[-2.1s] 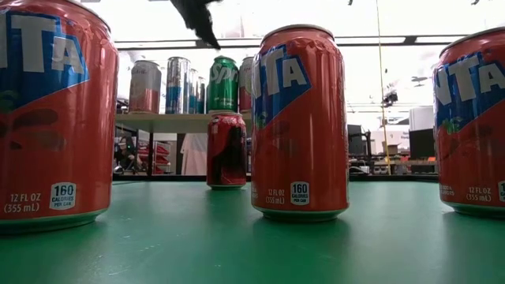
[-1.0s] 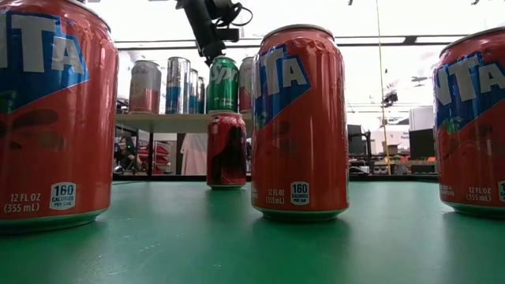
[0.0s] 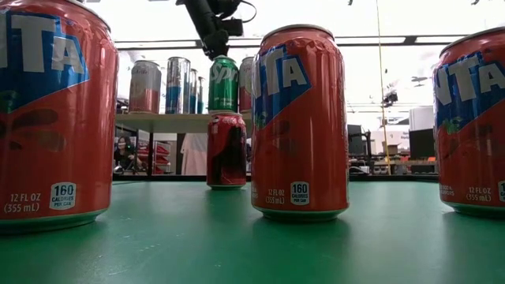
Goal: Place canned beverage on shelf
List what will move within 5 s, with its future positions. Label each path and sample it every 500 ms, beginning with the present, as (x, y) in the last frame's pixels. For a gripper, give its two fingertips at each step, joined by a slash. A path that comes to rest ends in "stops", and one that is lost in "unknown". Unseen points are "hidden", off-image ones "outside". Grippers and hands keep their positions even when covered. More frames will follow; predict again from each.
robot's left gripper: (229, 76)/(229, 76) (231, 74)/(231, 74) (226, 75)/(226, 75) (226, 77)/(226, 77) (228, 76)/(228, 76) (227, 74)/(227, 74) (219, 53)/(219, 53) (189, 49)/(189, 49) (175, 58)/(175, 58) (180, 62)/(180, 62) (187, 58)/(187, 58)

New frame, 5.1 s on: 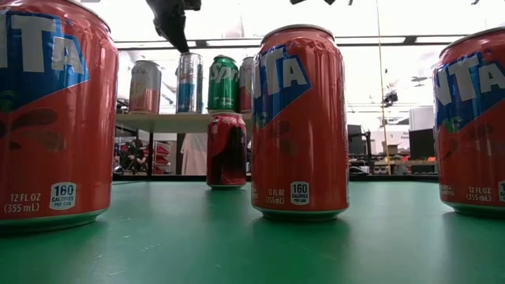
robot's left gripper: (188, 57)/(188, 57) (184, 53)/(184, 53) (186, 57)/(186, 57) (187, 57)/(187, 57) (190, 59)/(190, 59) (185, 53)/(185, 53) (176, 62)/(176, 62) (183, 68)/(183, 68) (186, 70)/(186, 70) (185, 66)/(185, 66) (183, 58)/(183, 58)
robot's right gripper: (288, 4)/(288, 4) (288, 5)/(288, 5) (288, 5)/(288, 5) (288, 5)/(288, 5) (288, 5)/(288, 5) (288, 5)/(288, 5) (287, 5)/(287, 5) (287, 5)/(287, 5) (287, 5)/(287, 5) (287, 5)/(287, 5) (287, 16)/(287, 16)

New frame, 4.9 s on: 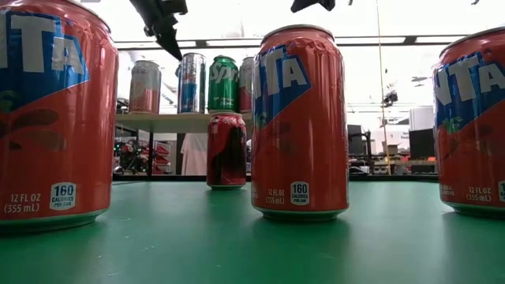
slim silver and blue can: (189, 91) (189, 91) hidden hidden hidden hidden (200, 90) stops
robot's left gripper: (182, 60)/(182, 60) (179, 61)/(179, 61) (184, 67)/(184, 67) (180, 75)/(180, 75) (186, 73)/(186, 73) (191, 70)/(191, 70) (187, 65)/(187, 65) (189, 56)/(189, 56) (180, 77)/(180, 77) (182, 77)/(182, 77) (188, 69)/(188, 69)
robot's right gripper: (289, 12)/(289, 12) (271, 22)/(271, 22) (280, 41)/(280, 41) stops

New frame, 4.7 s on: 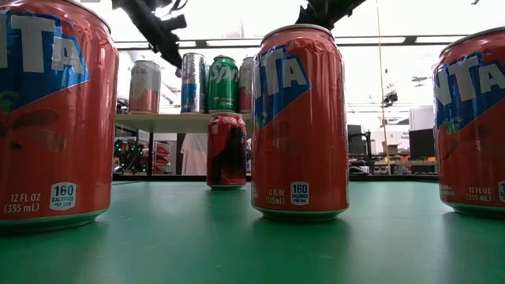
robot's left gripper: (185, 70)/(185, 70) (187, 70)/(187, 70) (189, 78)/(189, 78) (180, 80)/(180, 80) (184, 79)/(184, 79) (187, 85)/(187, 85) (190, 86)/(190, 86) (194, 84)/(194, 84) (197, 86)/(197, 86) (195, 74)/(195, 74) (184, 62)/(184, 62)

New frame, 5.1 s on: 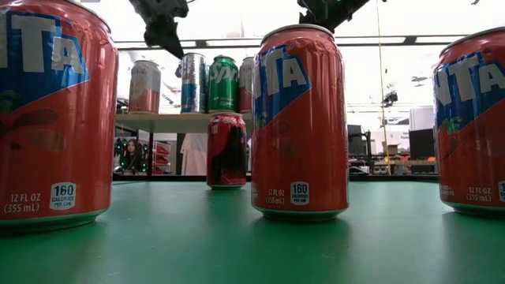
robot's left gripper: (184, 59)/(184, 59) (178, 39)/(178, 39) (168, 20)/(168, 20) (161, 3)/(161, 3) outside outside outside (111, 1)/(111, 1) (109, 1)/(109, 1) (95, 14)/outside outside
robot's right gripper: (282, 52)/(282, 52) (280, 45)/(280, 45) (273, 11)/(273, 11) outside (305, 7)/(305, 7) (299, 40)/(299, 40) (235, 44)/(235, 44) (211, 45)/(211, 45) (211, 44)/(211, 44) (211, 32)/(211, 32) (215, 20)/(215, 20)

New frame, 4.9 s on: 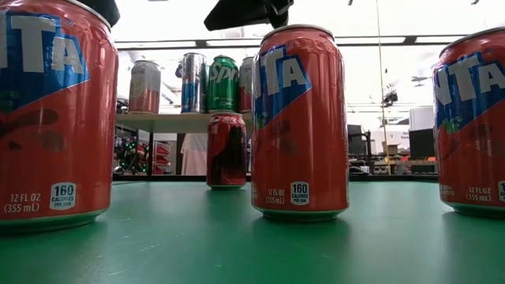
red Fanta can: (46, 112) (46, 112) (46, 112) (46, 112) (45, 112) (42, 111) (61, 47) hidden (166, 5) (166, 43) (174, 68)
robot's left gripper: (107, 10)/outside outside (110, 1)/outside (104, 17)/outside (100, 50)/outside (98, 61)/outside (97, 8)/outside outside outside (162, 31)/(168, 31) (178, 56)/(181, 53)
robot's right gripper: (212, 23)/(212, 23) outside outside outside outside outside outside outside outside outside (269, 0)/(269, 0)

